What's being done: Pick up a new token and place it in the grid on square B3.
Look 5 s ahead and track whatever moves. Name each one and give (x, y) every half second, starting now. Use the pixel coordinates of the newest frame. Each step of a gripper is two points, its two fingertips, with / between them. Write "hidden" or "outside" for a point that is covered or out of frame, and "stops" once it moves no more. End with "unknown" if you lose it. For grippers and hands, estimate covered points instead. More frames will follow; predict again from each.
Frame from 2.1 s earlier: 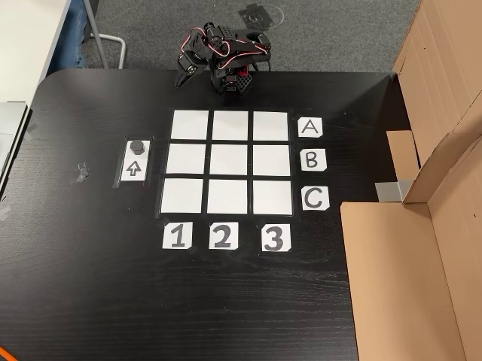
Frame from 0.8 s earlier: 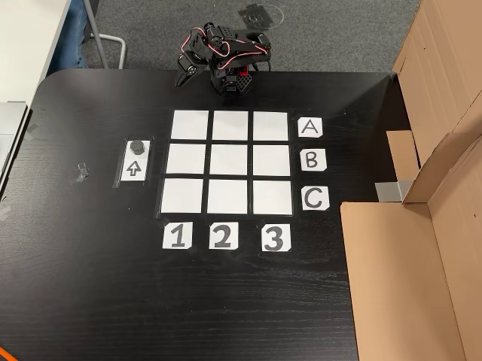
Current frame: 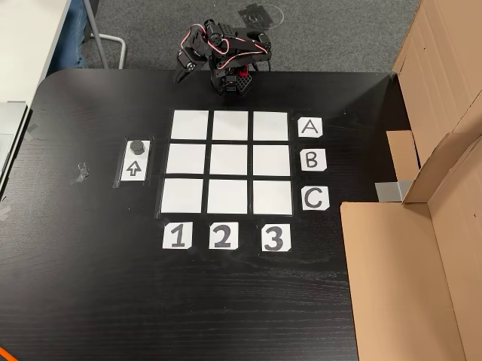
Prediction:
dark grey round token: (137, 147) (137, 147) (137, 147) (137, 147) (137, 147) (137, 147) (137, 147) (137, 147) (139, 145) (141, 140) (142, 135)
gripper: (175, 82)/(175, 82) (150, 76)/(150, 76) (129, 85)/(129, 85) (125, 104)/(125, 104) (122, 122)/(121, 122) (147, 134)/(135, 148) (143, 126)/(124, 147) (144, 128)/(124, 149) (153, 135)/(136, 158) (154, 138)/(151, 141) (154, 137)/(153, 138)

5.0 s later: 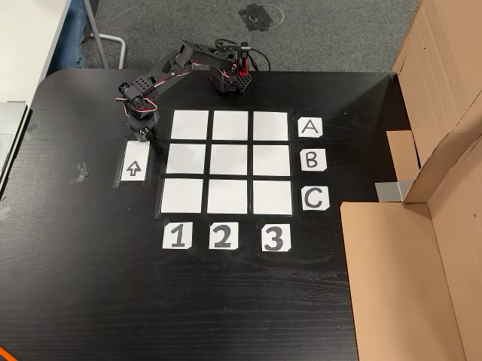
dark grey round token: (142, 135) (142, 135) (142, 135) (142, 135) (142, 135) (142, 135) (142, 135) (141, 134) (141, 131) (148, 130) (170, 133)
gripper: (154, 137)/(153, 138) (148, 134)/(148, 134) (146, 126)/(145, 126) (146, 118)/(146, 119) (135, 100)/(135, 100) (135, 114)/(133, 115) (142, 121)/(121, 138) (150, 128)/(132, 148) (149, 131)/(142, 138) (140, 119)/(132, 125) (154, 122)/(147, 129)

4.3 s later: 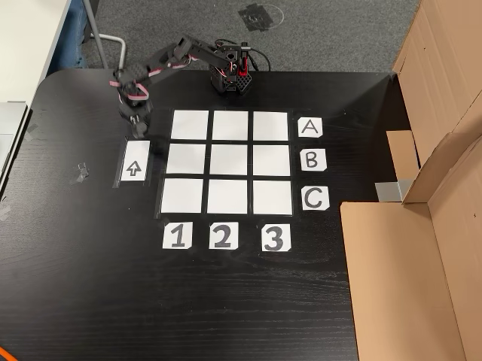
dark grey round token: (140, 129) (161, 132) (182, 134) (205, 138) (230, 143) (254, 148) (265, 150) stops
gripper: (147, 128)/(140, 135) (142, 114)/(135, 120) (178, 132)/(173, 140) (216, 134)/(215, 143) (241, 138)/(241, 147) (256, 145)/(258, 154) (265, 144)/(268, 153) (265, 144)/(272, 163) (266, 141)/(277, 167) (262, 133)/(272, 159) (220, 123)/(219, 146)

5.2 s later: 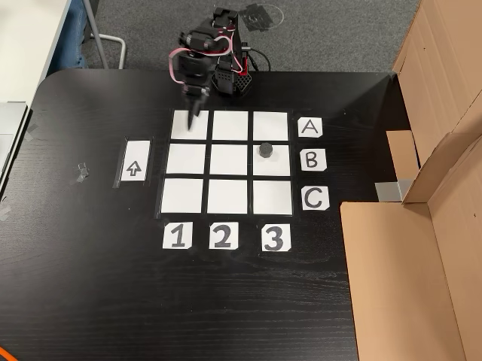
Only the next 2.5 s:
gripper: (199, 116)/(193, 137) (159, 90)/(142, 106) (162, 82)/(141, 92) (173, 92)/(168, 95) (179, 90)/(179, 90) (178, 90)/(178, 90)

